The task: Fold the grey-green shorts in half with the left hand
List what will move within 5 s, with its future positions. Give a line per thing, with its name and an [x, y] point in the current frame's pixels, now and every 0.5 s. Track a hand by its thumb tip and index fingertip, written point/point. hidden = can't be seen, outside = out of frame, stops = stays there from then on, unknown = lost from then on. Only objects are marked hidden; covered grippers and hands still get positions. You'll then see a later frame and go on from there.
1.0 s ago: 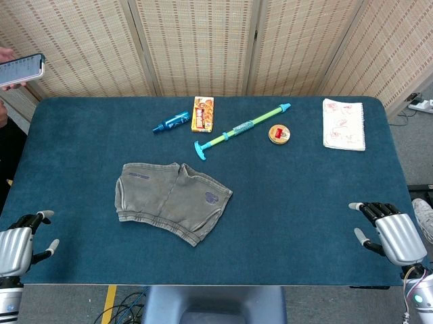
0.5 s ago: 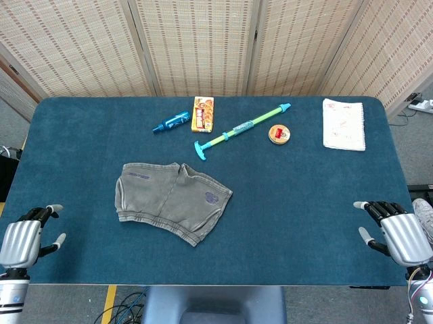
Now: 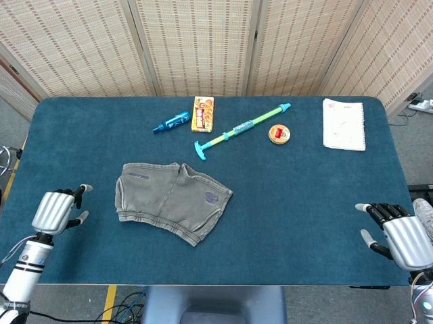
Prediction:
grey-green shorts: [172, 200] [172, 200] [172, 200] [173, 200] [174, 200] [175, 200] [185, 201] [194, 202] stops
left robot hand: [87, 213]/[91, 188] [99, 201]/[107, 178] [114, 198]/[124, 174] [125, 198]/[136, 175] [127, 198]/[138, 179] [131, 197]/[142, 180] [155, 204]/[166, 188] [187, 213]/[199, 200] [204, 220]/[216, 210] [212, 220]/[223, 210] [216, 220]/[234, 199]
right robot hand: [363, 231]/[357, 207] [367, 233]/[362, 208] [370, 233]/[365, 208] [374, 234]/[369, 208] [373, 233]/[368, 208] [372, 232]/[367, 207] [376, 234]/[372, 208] [382, 236]/[378, 210] [385, 237]/[381, 211] [389, 239]/[386, 212] [389, 239]/[386, 213]

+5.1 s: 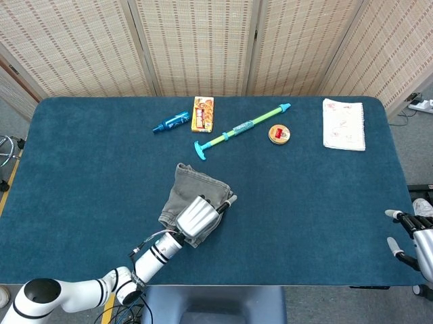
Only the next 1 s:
left robot hand: [216, 220]/[236, 196] [168, 211]/[183, 166] [104, 211]/[98, 169]
right robot hand: [389, 239]/[386, 213] [389, 238]/[386, 212] [379, 238]/[375, 210]

